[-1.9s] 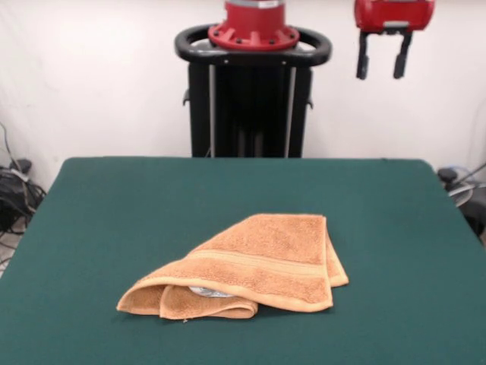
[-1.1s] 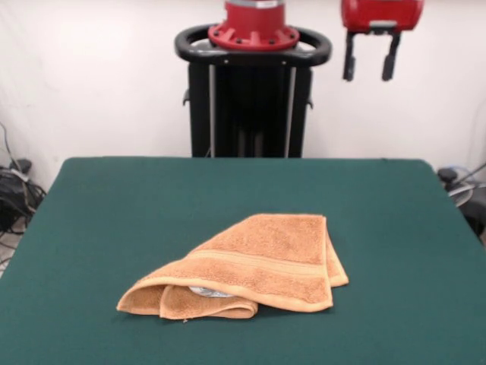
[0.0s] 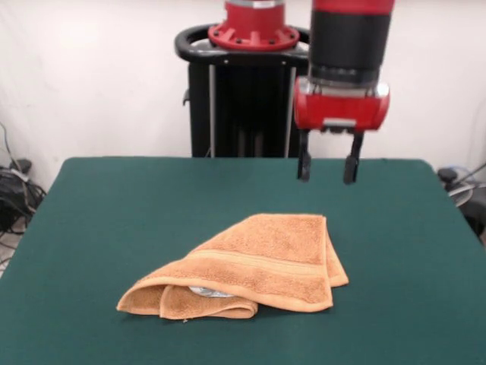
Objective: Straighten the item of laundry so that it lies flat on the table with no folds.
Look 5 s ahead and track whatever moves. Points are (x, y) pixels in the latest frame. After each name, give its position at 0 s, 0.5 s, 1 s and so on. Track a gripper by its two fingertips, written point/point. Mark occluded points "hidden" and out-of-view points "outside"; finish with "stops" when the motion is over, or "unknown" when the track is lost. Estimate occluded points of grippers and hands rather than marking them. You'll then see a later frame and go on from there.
gripper: (344, 186)/(312, 185) (345, 229)/(313, 228) (327, 255)/(298, 254) (314, 268)/(286, 267) (330, 271)/(302, 271) (343, 274)/(315, 275) (351, 306)/(323, 307) (351, 331)/(322, 331) (347, 326)/(318, 327) (323, 307)/(294, 308) (322, 296)/(293, 298)

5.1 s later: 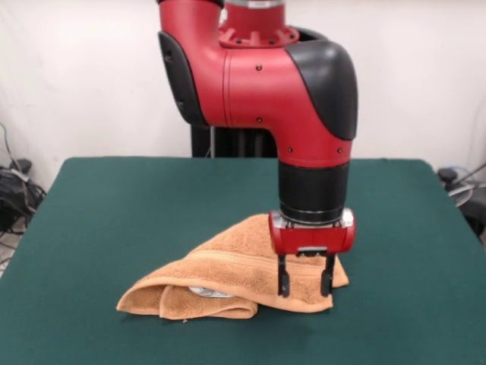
gripper: (323, 293)/(294, 294) (328, 280)/(301, 282) (332, 278)/(305, 280) (345, 280)/(319, 282) (357, 283)/(332, 285) (358, 285)/(332, 288) (355, 292)/(329, 295) (346, 307)/(319, 309) (331, 309)/(303, 311) (333, 285)/(305, 286) (336, 270)/(308, 271)

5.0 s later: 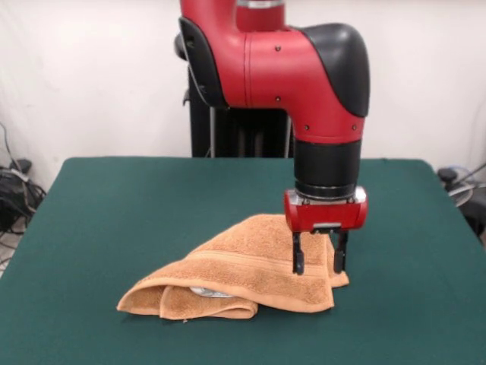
orange towel: (248, 270) (248, 270) (249, 270) (249, 271) (249, 272) (249, 272) (249, 272) (249, 272) (252, 266) (295, 237) (352, 192)
gripper: (336, 270)/(308, 271) (337, 272)/(310, 274) (335, 278)/(310, 280) (335, 279)/(310, 281) (336, 282)/(310, 284) (335, 283)/(310, 285) (313, 286)/(313, 286) (313, 285)/(313, 285) (320, 251)/(320, 251) (328, 157)/(328, 157) (367, 83)/(367, 83)

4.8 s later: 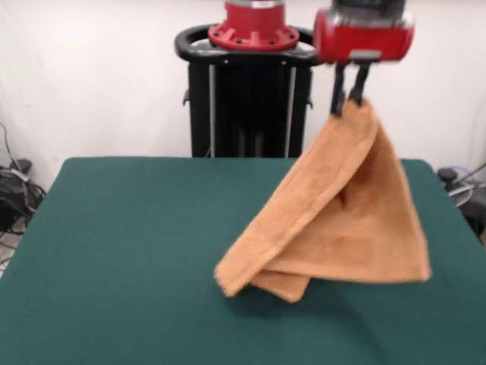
orange towel: (336, 211) (375, 164) (410, 123) (441, 124) (473, 138) (484, 167) (484, 209) (484, 239) (472, 254) (417, 263) (349, 266)
gripper: (348, 111)/(348, 111) (412, 28)/(412, 28) outside outside outside outside outside outside outside (431, 145)/(431, 145) (343, 159)/(343, 159)

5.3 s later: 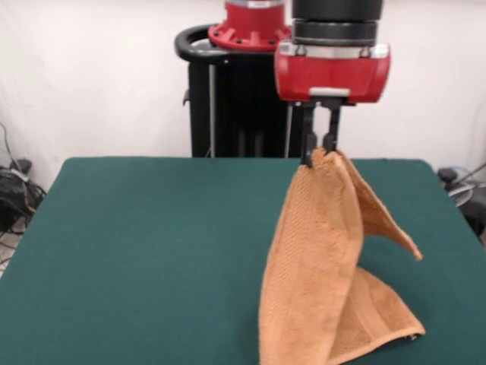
orange towel: (325, 268) (308, 275) (293, 272) (243, 252) (229, 252) (229, 262) (226, 271) stops
gripper: (320, 165)/(320, 165) (295, 178)/(295, 178) (253, 166)/(253, 166) (207, 142)/(207, 142) (193, 144)/(193, 144) (219, 144)/(189, 145) (227, 140)/(198, 142) (254, 146)/(225, 149) (323, 173)/(295, 178) (333, 200)/(306, 206) (322, 219)/(295, 224)

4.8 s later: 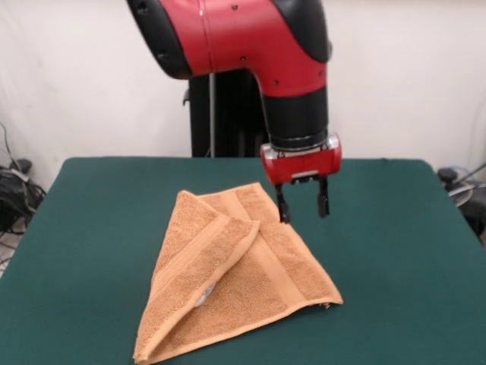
gripper: (322, 213)/(296, 219) (322, 229)/(295, 234) (315, 246)/(290, 250) (306, 247)/(281, 251) (301, 254)/(276, 258) (293, 261)/(269, 264) (292, 262)/(267, 266) (292, 262)/(267, 266) (286, 262)/(262, 266) (272, 262)/(247, 265) (266, 262)/(241, 265)

